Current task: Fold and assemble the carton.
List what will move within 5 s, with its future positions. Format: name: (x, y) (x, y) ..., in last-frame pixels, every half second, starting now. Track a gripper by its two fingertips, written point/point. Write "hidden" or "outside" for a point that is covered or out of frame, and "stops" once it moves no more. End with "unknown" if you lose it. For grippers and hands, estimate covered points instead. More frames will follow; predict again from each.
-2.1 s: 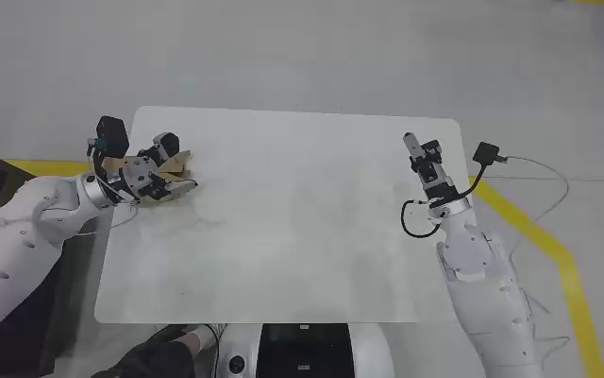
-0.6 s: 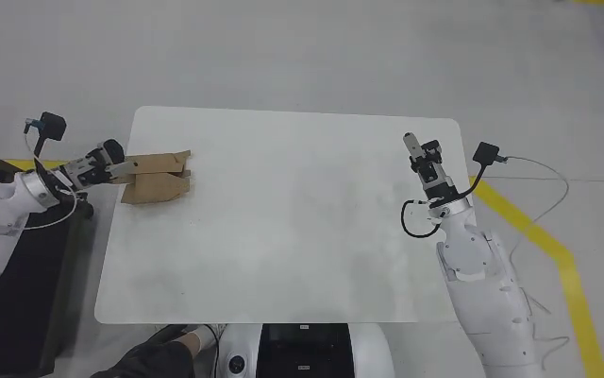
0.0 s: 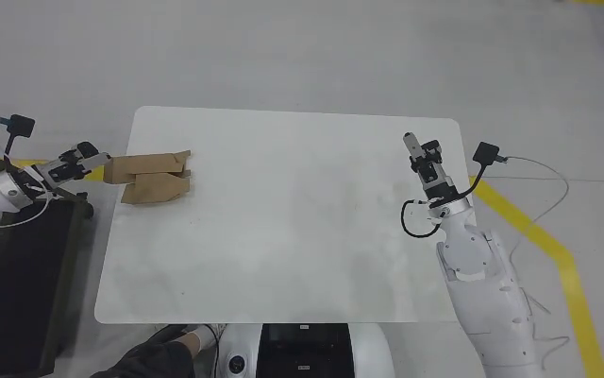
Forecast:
brown cardboard carton: (151, 177) (151, 177) (151, 177) (151, 177) (151, 177) (151, 177) (151, 177) (151, 177) (151, 177) (153, 177) (169, 181)
robot's left gripper: (96, 150)/(108, 158) (98, 156)/(110, 155) (71, 171)/(79, 148) (89, 181)/(99, 152) (101, 180)/(114, 152) (106, 178)/(117, 157) (106, 178)/(117, 157) (101, 183)/(116, 155) (99, 180)/(116, 151) (109, 172)/(117, 156) (110, 157)/(110, 157)

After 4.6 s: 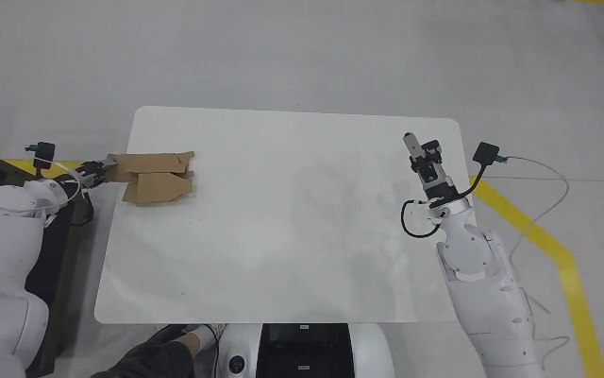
brown cardboard carton: (154, 177) (172, 182) (191, 188) (214, 194) (238, 180) (248, 177) stops
robot's left gripper: (111, 168)/(115, 158) (107, 153)/(107, 153) (116, 138)/(116, 138) (175, 150)/(175, 150) (197, 130)/(197, 130) (214, 129)/(214, 128) stops
robot's right gripper: (406, 136)/(422, 141) (406, 136)/(422, 141) (406, 136)/(422, 141) (406, 136)/(422, 141) (406, 136)/(422, 141) (406, 136)/(422, 141) (406, 137)/(421, 142) (350, 178)/(349, 185) (332, 208)/(316, 213) (323, 213)/(306, 218) (324, 212)/(289, 217)

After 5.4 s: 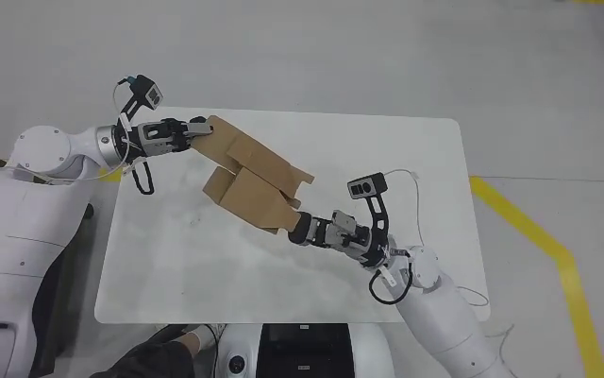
brown cardboard carton: (251, 177) (251, 177) (251, 177) (257, 183) (265, 192) (274, 199) (280, 199) (278, 197) (276, 194) (278, 193) (273, 197)
robot's left gripper: (214, 129)/(214, 128) (214, 129)/(214, 128) (214, 129)/(214, 128) (214, 129)/(214, 128) (214, 135)/(211, 122) (209, 141)/(201, 116) (223, 150)/(219, 127) (241, 163)/(238, 142) (247, 172)/(241, 147) (243, 190)/(229, 158) (249, 198)/(232, 160)
robot's right gripper: (338, 216)/(289, 224) (322, 208)/(278, 222) (292, 207)/(277, 214) (277, 212)/(276, 212) (278, 213)/(278, 213) (291, 217)/(291, 217) (299, 219)/(299, 219) (298, 207)/(298, 208) (297, 207)/(297, 208) (297, 202)/(297, 202) (291, 208)/(291, 208)

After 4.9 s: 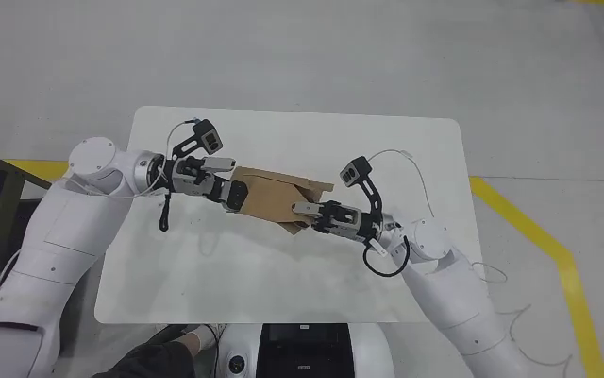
brown cardboard carton: (276, 198) (263, 195) (255, 191) (258, 192) (259, 188) (260, 182) (265, 190) (270, 198) (267, 201) (256, 185) (253, 188)
robot's left gripper: (247, 198)/(232, 162) (252, 195)/(228, 153) (259, 192)/(252, 174) (260, 193)/(258, 186) (259, 192)/(258, 192) (257, 181)/(257, 181) (264, 193)/(264, 192) (276, 200)/(276, 200) (279, 206)/(279, 205) (257, 188)/(257, 187) (252, 188)/(252, 188)
robot's right gripper: (292, 207)/(292, 207) (287, 209)/(287, 209) (286, 208)/(286, 208) (288, 205)/(288, 205) (291, 199)/(288, 203) (329, 177)/(304, 202) (341, 173)/(308, 196) (340, 180)/(301, 205) (329, 184)/(295, 208) (350, 174)/(311, 198) (352, 173)/(315, 201)

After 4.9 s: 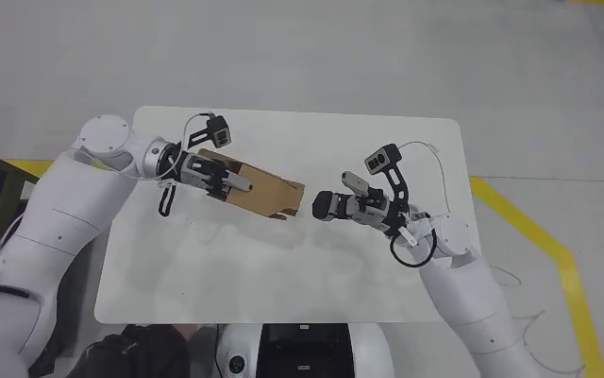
brown cardboard carton: (253, 186) (254, 195) (255, 197) (254, 197) (254, 197) (255, 197) (255, 197) (254, 197) (253, 196) (250, 199) (246, 204)
robot's left gripper: (253, 189)/(253, 188) (252, 197)/(252, 196) stops
robot's right gripper: (347, 176)/(312, 201) (343, 180)/(304, 208) (332, 192)/(293, 220) (341, 185)/(295, 209) (345, 180)/(299, 202) (328, 192)/(287, 215) (326, 199)/(284, 220) (329, 179)/(287, 199) (322, 165)/(281, 187) (327, 149)/(286, 172) (311, 156)/(275, 180)

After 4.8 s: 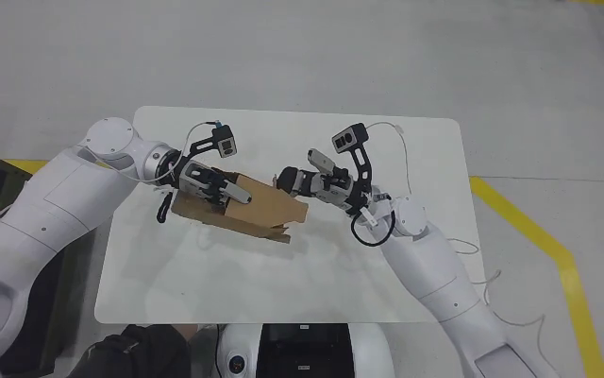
robot's right gripper: (314, 154)/(276, 177) (318, 154)/(278, 181) (364, 145)/(314, 164) (358, 177)/(306, 195) (332, 198)/(283, 217) (312, 227)/(265, 243) (296, 230)/(253, 242) (344, 206)/(309, 215) (322, 206)/(312, 223) (292, 216)/(293, 235) (279, 208)/(278, 226)

